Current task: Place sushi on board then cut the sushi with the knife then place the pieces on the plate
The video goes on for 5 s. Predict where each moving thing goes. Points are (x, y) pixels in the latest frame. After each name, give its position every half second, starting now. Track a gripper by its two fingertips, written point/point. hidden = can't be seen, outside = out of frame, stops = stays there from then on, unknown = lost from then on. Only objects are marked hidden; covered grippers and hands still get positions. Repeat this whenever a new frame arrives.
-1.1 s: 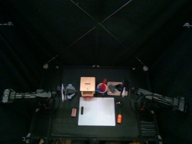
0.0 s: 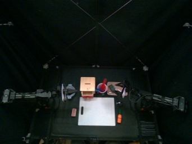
dark green toy sushi: (112, 88) (112, 88) (112, 88) (112, 88) (112, 88) (112, 88) (112, 88) (111, 92) (109, 98) (107, 103) (104, 107)
robot's left gripper: (75, 90)/(75, 90) (75, 91)/(75, 91) (75, 90)/(75, 90) (75, 89)/(75, 89) (75, 89)/(75, 90) (75, 90)/(75, 90) (75, 90)/(75, 90) (75, 90)/(75, 90) (75, 89)/(75, 89) (75, 89)/(75, 89) (74, 87)/(74, 87)
robot's right gripper: (114, 91)/(117, 85) (117, 92)/(121, 89) (114, 90)/(119, 86) (112, 90)/(117, 86) (113, 91)/(117, 87) (113, 91)/(117, 87) (113, 92)/(117, 87) (113, 91)/(116, 88) (115, 91)/(118, 88) (110, 106)/(111, 102) (104, 108)/(109, 106)

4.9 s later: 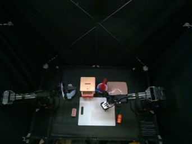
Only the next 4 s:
dark green toy sushi: (104, 107) (103, 108) (101, 108) stops
robot's left gripper: (75, 87)/(75, 87) (74, 86)/(74, 86) (74, 87)/(74, 87) (74, 87)/(74, 87) (74, 86)/(74, 86) (74, 85)/(74, 85) (73, 83)/(73, 83) stops
robot's right gripper: (105, 108)/(109, 106) (101, 107)/(106, 105) (99, 109)/(105, 107) (99, 107)/(106, 105) (108, 100)/(113, 96) (114, 90)/(117, 85) (110, 84)/(112, 79) (105, 84)/(107, 79) (105, 85)/(106, 80)

